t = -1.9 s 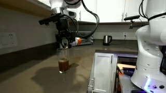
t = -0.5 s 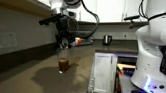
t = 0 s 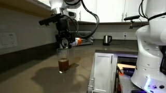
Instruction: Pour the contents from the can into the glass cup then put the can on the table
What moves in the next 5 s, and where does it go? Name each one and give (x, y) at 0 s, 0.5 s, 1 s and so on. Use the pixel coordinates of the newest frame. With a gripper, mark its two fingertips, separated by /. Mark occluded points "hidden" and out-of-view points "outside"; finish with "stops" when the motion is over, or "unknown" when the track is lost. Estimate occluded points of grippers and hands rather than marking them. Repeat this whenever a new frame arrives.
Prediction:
white and orange can: (72, 42) (72, 41) (75, 38) (75, 39) (76, 39) (76, 39) (76, 38) (74, 38) (72, 38) stops
gripper: (70, 49)/(65, 49) (70, 48)/(65, 48) (74, 46)/(69, 46) (74, 46)/(69, 47) (74, 46)/(69, 47) (75, 45)/(70, 45) (75, 45)/(70, 45) (72, 45)/(68, 45) (70, 45)/(66, 45) stops

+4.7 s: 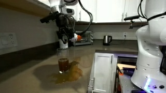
white and orange can: (72, 38) (72, 38) (73, 38) (73, 39) (73, 40) (73, 38) (74, 35) (73, 34) stops
gripper: (70, 45)/(66, 45) (70, 45)/(66, 45) (72, 45)/(67, 45) (71, 46)/(67, 46) (71, 47)/(67, 46) (72, 45)/(68, 46) (72, 42)/(67, 42) stops

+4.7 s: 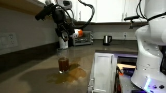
white and orange can: (73, 34) (72, 33) (72, 33) (72, 32) (71, 32) (71, 31) (70, 31) (69, 32) (70, 33) (73, 35) (74, 37)
gripper: (71, 42)/(66, 42) (72, 41)/(67, 42) (72, 41)/(67, 41) (72, 41)/(67, 41) (71, 40)/(66, 40) (70, 40)/(65, 40) (70, 40)/(65, 39) (69, 40)/(63, 40) (69, 42)/(64, 41) (71, 43)/(67, 41) (71, 45)/(67, 43)

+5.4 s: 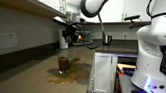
white and orange can: (74, 39) (74, 39) (74, 39) (74, 39) (74, 39) (76, 39) (76, 39) (77, 39) (78, 39) stops
gripper: (71, 46)/(67, 43) (71, 46)/(67, 43) (71, 46)/(67, 43) (71, 46)/(67, 43) (70, 45)/(66, 43) (71, 44)/(68, 41) (73, 42)/(71, 38) (72, 41)/(71, 38) (72, 41)/(71, 38) (72, 41)/(71, 38) (72, 37)/(71, 35)

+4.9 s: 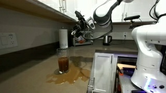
white and orange can: (78, 37) (79, 38) (79, 40) (80, 40) (80, 40) (81, 39) (80, 39) (79, 39) (76, 40) (75, 42) (74, 45)
gripper: (72, 38)/(71, 35) (73, 38)/(73, 35) (74, 38)/(73, 37) (74, 38)/(73, 37) (74, 37)/(74, 36) (75, 34)/(75, 34) (75, 34)/(75, 34) (75, 35)/(75, 34) (71, 35)/(71, 35) (70, 38)/(70, 38) (68, 41)/(68, 40)

